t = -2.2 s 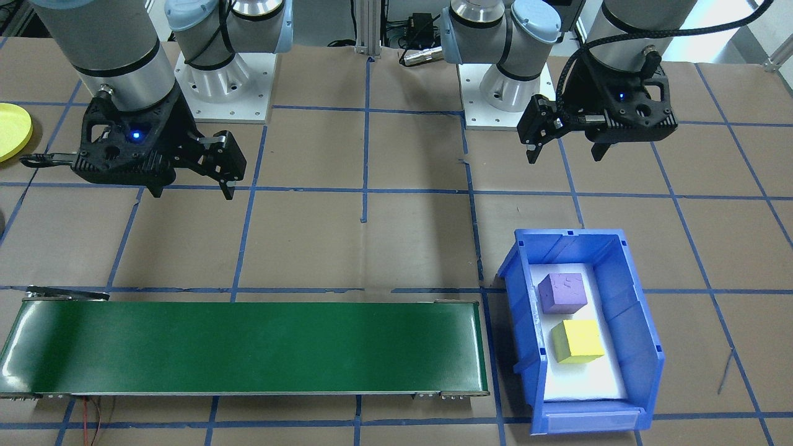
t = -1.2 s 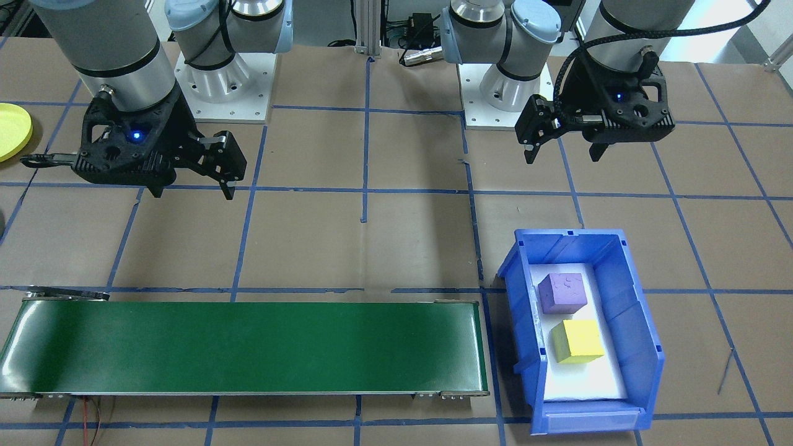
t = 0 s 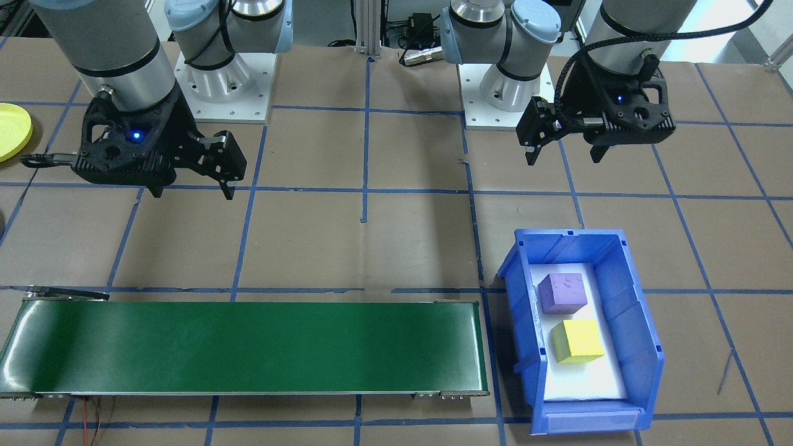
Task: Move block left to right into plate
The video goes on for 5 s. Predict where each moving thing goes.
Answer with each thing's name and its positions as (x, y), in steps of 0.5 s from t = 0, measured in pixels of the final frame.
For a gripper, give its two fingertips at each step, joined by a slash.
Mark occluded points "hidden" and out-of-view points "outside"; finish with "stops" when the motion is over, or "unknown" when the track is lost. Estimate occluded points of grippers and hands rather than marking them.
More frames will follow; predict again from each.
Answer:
purple cube: (563, 292) (563, 292) (563, 292) (563, 292) (563, 292) (563, 292) (563, 292) (563, 292) (569, 289) (552, 300) (495, 336)
robot's left gripper: (593, 158)/(532, 161) (596, 167)/(535, 170) (615, 236)/(560, 236) (622, 277)/(573, 277) (612, 287)/(565, 288) (604, 288)/(559, 289) (593, 291)/(553, 293) (572, 293)/(559, 293) (582, 282)/(569, 282) (573, 282)/(557, 283) (504, 330)/(488, 329)

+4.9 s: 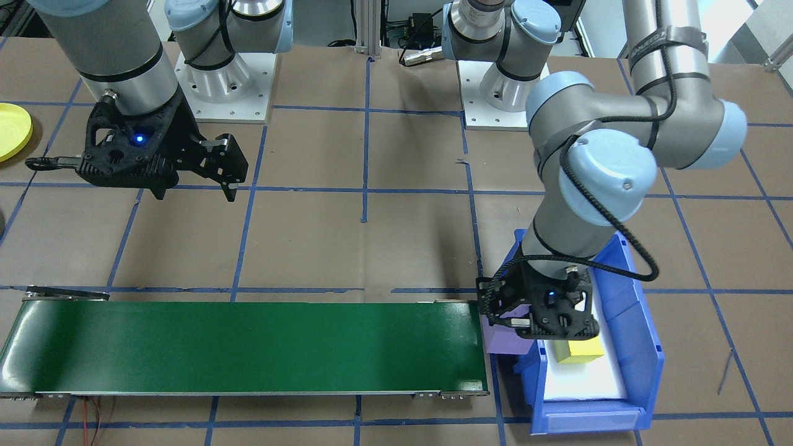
purple cube: (506, 333) (457, 344) (435, 338) (416, 334) (397, 332) (378, 332) (358, 333) (338, 333) (319, 333) (299, 333) (279, 333)
yellow cube: (577, 341) (577, 341) (577, 341) (577, 341) (577, 341) (577, 341) (577, 341) (577, 334) (577, 316) (548, 312) (466, 333)
robot's left gripper: (518, 321)/(502, 321) (474, 338)/(444, 335) (467, 328)/(415, 321) (484, 308)/(428, 302) (583, 313)/(526, 312) (623, 325)/(570, 323) (611, 334)/(564, 334) (585, 348)/(567, 348) (599, 331)/(584, 331) (558, 305)/(541, 307) (479, 333)/(462, 334)
robot's right gripper: (231, 197)/(166, 195) (231, 197)/(166, 195) (231, 197)/(166, 195) (231, 197)/(166, 195) (232, 197)/(166, 195) (232, 197)/(166, 195) (231, 197)/(166, 195) (232, 197)/(166, 195) (232, 197)/(166, 195) (225, 202)/(160, 200) (171, 231)/(110, 221)

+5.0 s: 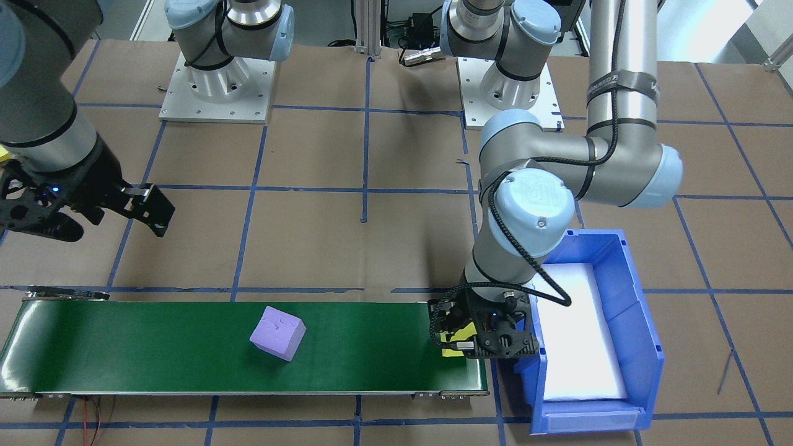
purple cube: (278, 333) (259, 333) (240, 333) (220, 333) (199, 333) (180, 333) (160, 333) (140, 334) (122, 334) (106, 336) (93, 338)
yellow cube: (458, 334) (441, 330) (424, 325) (406, 323) (387, 323) (367, 323) (347, 323) (328, 324) (309, 325) (289, 325) (269, 325)
robot's left gripper: (474, 335)/(458, 336) (466, 332)/(415, 332) (472, 318)/(419, 318) (538, 258)/(480, 260) (595, 159)/(534, 163) (596, 146)/(535, 150) (589, 149)/(528, 149) (600, 140)/(537, 140) (605, 139)/(541, 140) stops
robot's right gripper: (164, 232)/(104, 221) (96, 249)/(45, 230) (83, 263)/(34, 241) (90, 260)/(42, 239) (98, 272)/(52, 250) (124, 288)/(86, 267) (128, 325)/(95, 304) (139, 342)/(108, 322) (145, 346)/(116, 326) (134, 340)/(127, 335) (99, 337)/(91, 332)

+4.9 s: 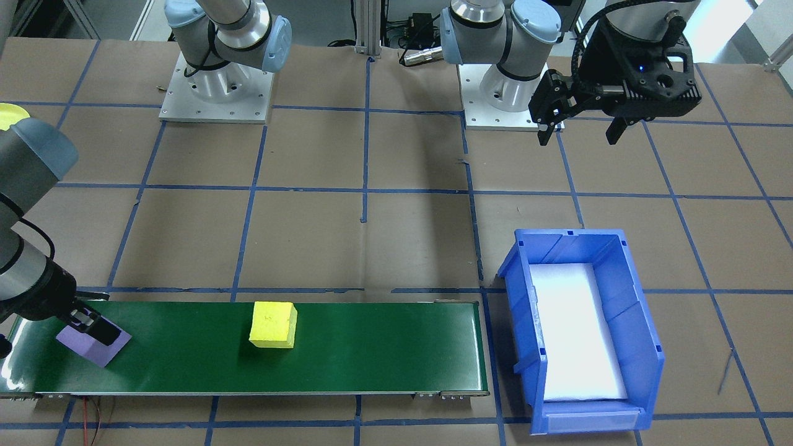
yellow cube: (273, 325) (253, 325) (234, 325) (214, 325) (194, 325) (174, 325) (153, 325) (133, 325) (113, 325) (92, 325) (68, 321)
robot's right gripper: (112, 338)/(104, 333) (11, 320)/(1, 314) outside outside outside outside outside outside (112, 322)/(55, 327) (125, 326)/(68, 335) (108, 325)/(51, 327)

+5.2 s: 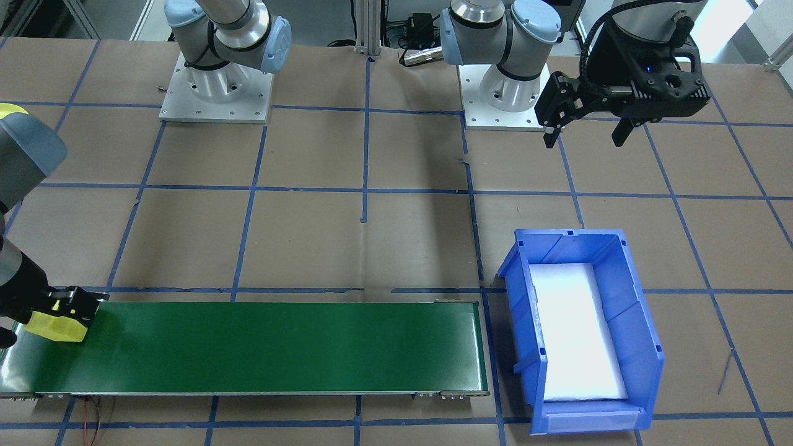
yellow cube: (58, 320) (43, 316) (29, 312) hidden hidden hidden hidden hidden hidden (1, 134) (1, 134)
robot's right gripper: (94, 324)/(38, 322) (65, 323)/(23, 317) (38, 318)/(33, 318) outside outside outside outside outside outside outside outside

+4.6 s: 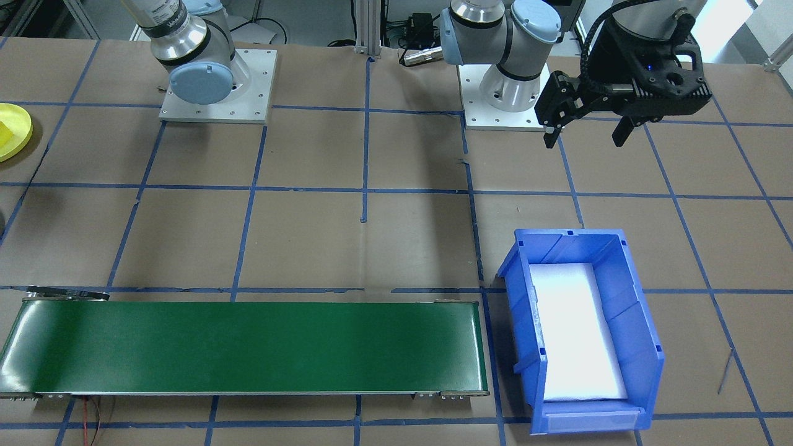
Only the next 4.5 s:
robot's right gripper: outside outside outside outside (130, 193)/(63, 189) (185, 170)/(122, 160) (227, 158)/(163, 152) (233, 148)/(168, 142) (241, 139)/(176, 133) (245, 138)/(180, 132)

